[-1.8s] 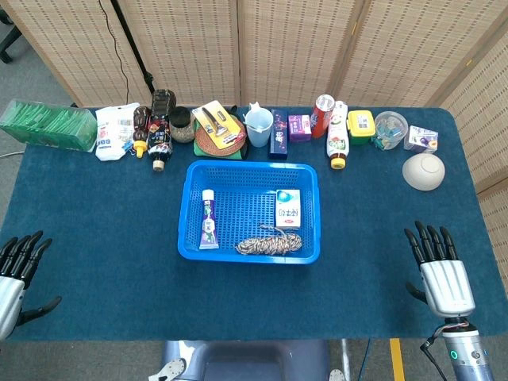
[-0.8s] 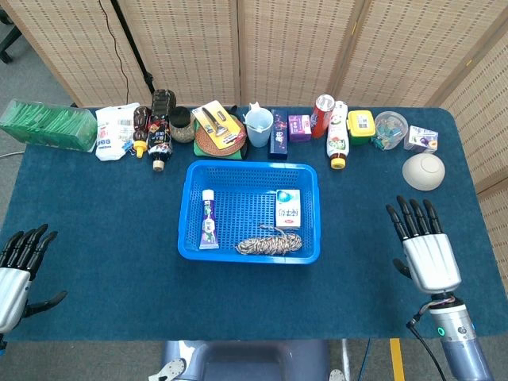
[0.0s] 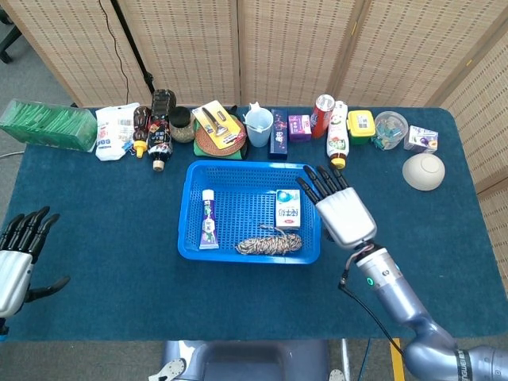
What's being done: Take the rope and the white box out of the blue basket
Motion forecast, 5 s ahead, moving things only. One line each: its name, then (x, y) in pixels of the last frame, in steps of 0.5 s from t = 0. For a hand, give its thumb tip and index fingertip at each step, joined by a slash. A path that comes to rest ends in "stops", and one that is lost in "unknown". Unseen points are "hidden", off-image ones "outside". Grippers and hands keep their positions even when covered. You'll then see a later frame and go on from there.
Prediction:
coiled speckled rope: (270, 244) (270, 244) (270, 244) (270, 244) (269, 244) (268, 245) (261, 245) (252, 238) (264, 202) (320, 168) (345, 189)
left robot hand: (70, 277)/(60, 214) (72, 273)/(62, 210) (72, 269)/(63, 206) (74, 266)/(65, 205) (74, 265)/(65, 204) (73, 264)/(65, 203) (72, 263)/(63, 202) (72, 265)/(63, 204) (70, 268)/(61, 207) (69, 271)/(62, 210) (72, 272)/(66, 211)
right robot hand: (326, 230)/(297, 178) (284, 231)/(253, 186) (275, 233)/(246, 194) (274, 237)/(248, 203) (275, 240)/(253, 208) (274, 243)/(255, 211) (269, 243)/(245, 207) (263, 237)/(237, 195) (283, 208)/(263, 154) (342, 182)/(335, 121) (362, 197)/(360, 148)

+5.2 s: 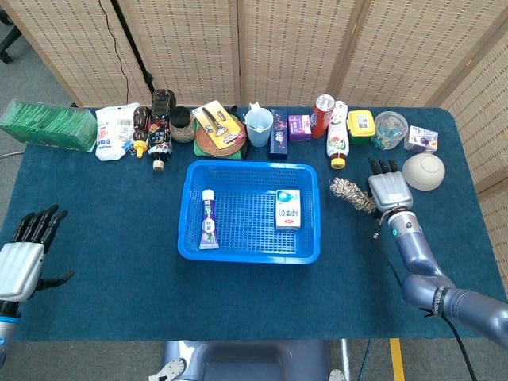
white milk carton: (288, 209) (288, 209) (288, 209) (288, 209) (288, 209) (288, 209) (288, 209) (287, 209) (284, 208) (281, 201) (299, 176)
left robot hand: (74, 272)/(67, 211) (75, 271)/(69, 211) (74, 273)/(69, 212) (77, 271)/(73, 211) (81, 270)/(78, 210) (82, 269)/(78, 208) (82, 268)/(78, 207) (83, 268)/(80, 207) (84, 268)/(80, 208) stops
right robot hand: (370, 203)/(370, 159) (368, 206)/(364, 164) (350, 208)/(337, 149) (288, 218)/(264, 164) (269, 229)/(246, 184) (274, 225)/(257, 191) (279, 226)/(262, 190) (283, 226)/(268, 191) (282, 225)/(268, 193) (281, 220)/(265, 185) (298, 198)/(287, 155)

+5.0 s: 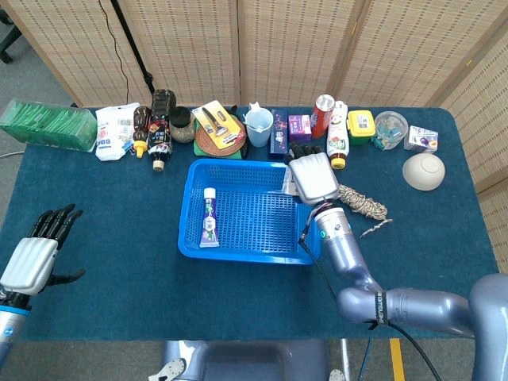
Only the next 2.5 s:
white milk carton: (299, 176) (359, 164) (370, 186) (361, 197) (365, 193) (366, 191)
right robot hand: (298, 198)/(287, 155) (357, 183)/(352, 139) (367, 202)/(359, 167) (356, 213)/(347, 178) (359, 212)/(347, 175) (367, 219)/(352, 167)

